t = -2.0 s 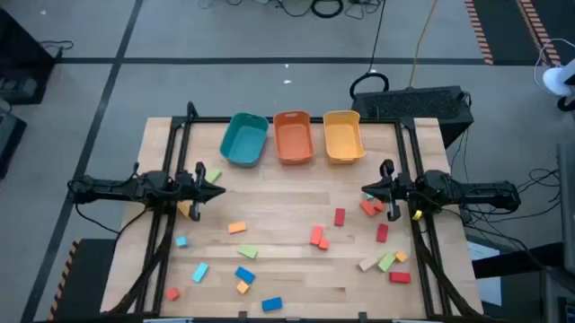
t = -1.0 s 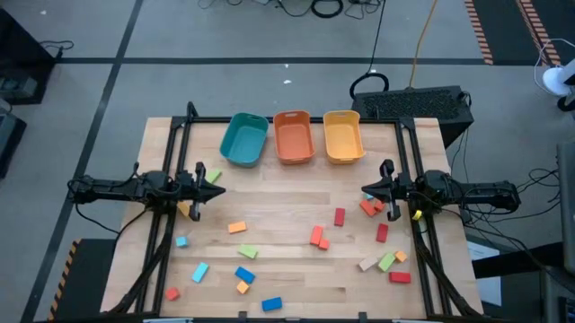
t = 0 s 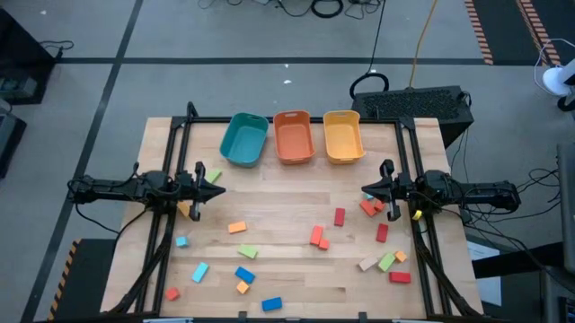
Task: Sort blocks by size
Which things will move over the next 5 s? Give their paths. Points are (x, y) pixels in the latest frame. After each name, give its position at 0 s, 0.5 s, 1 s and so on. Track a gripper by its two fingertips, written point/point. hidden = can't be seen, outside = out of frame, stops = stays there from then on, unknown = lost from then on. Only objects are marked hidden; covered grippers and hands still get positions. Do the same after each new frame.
robot's left gripper: (226, 191)/(226, 192) (226, 186)/(226, 187) (224, 173)/(225, 180) (225, 161)/(229, 171) (222, 155)/(229, 162) (217, 161)/(225, 167) (213, 166)/(221, 171) (204, 169)/(217, 175) (205, 169)/(219, 177) (207, 175)/(219, 182) (212, 179)/(217, 182)
robot's right gripper: (362, 189)/(362, 189) (363, 185)/(363, 185) (363, 175)/(364, 171) (361, 170)/(364, 162) (352, 171)/(355, 163) (344, 173)/(348, 165) (340, 170)/(344, 162) (334, 175)/(338, 165) stops

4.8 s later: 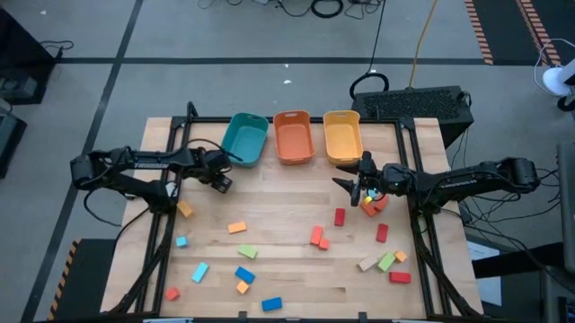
robot's left gripper: (211, 177)/(218, 182) (214, 180)/(220, 184) (219, 179)/(225, 182) (230, 157)/(236, 161) (238, 133)/(243, 137) (240, 128)/(247, 132) (233, 122)/(241, 126) (227, 122)/(235, 126) (227, 120)/(235, 124) (231, 119)/(238, 125) (231, 150)/(236, 157)

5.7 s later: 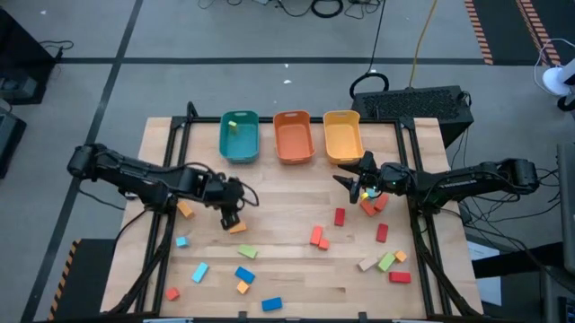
robot's left gripper: (238, 202)/(241, 211) (239, 221)/(240, 231) (237, 221)/(240, 231) (238, 221)/(241, 232) (239, 213)/(240, 217) (238, 173)/(240, 176) (229, 137)/(232, 139) (234, 132)/(237, 134) (231, 128)/(236, 132) (227, 131)/(233, 136) (225, 140)/(231, 146)
robot's right gripper: (333, 175)/(337, 166) (333, 181)/(336, 171) (332, 189)/(336, 179) (333, 188)/(336, 178) (333, 188)/(336, 177) (333, 189)/(337, 178) (335, 187)/(339, 177) stops

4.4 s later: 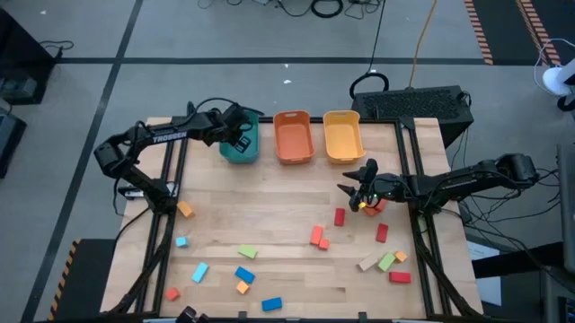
robot's left gripper: (228, 129)/(235, 134) (225, 138)/(231, 143) (220, 158)/(226, 164) (221, 180)/(227, 186) (220, 211)/(225, 218) (215, 236)/(221, 242) (206, 260)/(213, 265) (200, 267)/(206, 273) (196, 262)/(203, 267) (192, 262)/(206, 271) (196, 265)/(209, 274)

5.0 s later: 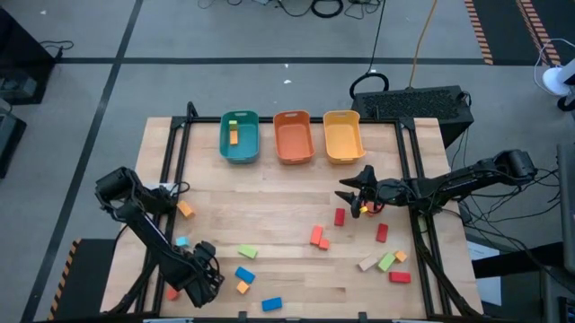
robot's left gripper: (196, 265)/(209, 274) (197, 266)/(204, 270) (199, 264)/(205, 268) (208, 248)/(214, 254) (209, 216)/(215, 221) (224, 188)/(229, 193) (234, 153)/(240, 158) (242, 127)/(248, 130) (246, 136)/(252, 140) stops

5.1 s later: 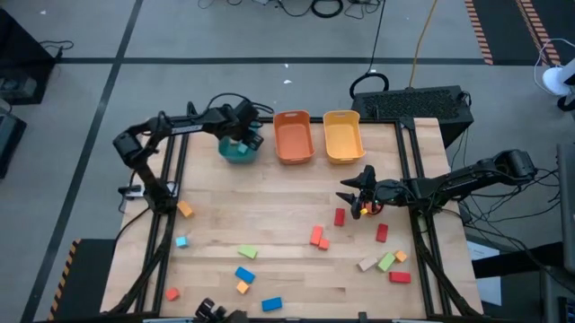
robot's left gripper: (243, 132)/(249, 136) (239, 138)/(245, 144) (247, 185)/(249, 194) (247, 216)/(247, 226) (249, 236)/(247, 246) (247, 245)/(244, 255) (248, 243)/(244, 256) (248, 242)/(246, 250) (251, 218)/(252, 226) (249, 172)/(252, 179) (246, 138)/(250, 144)

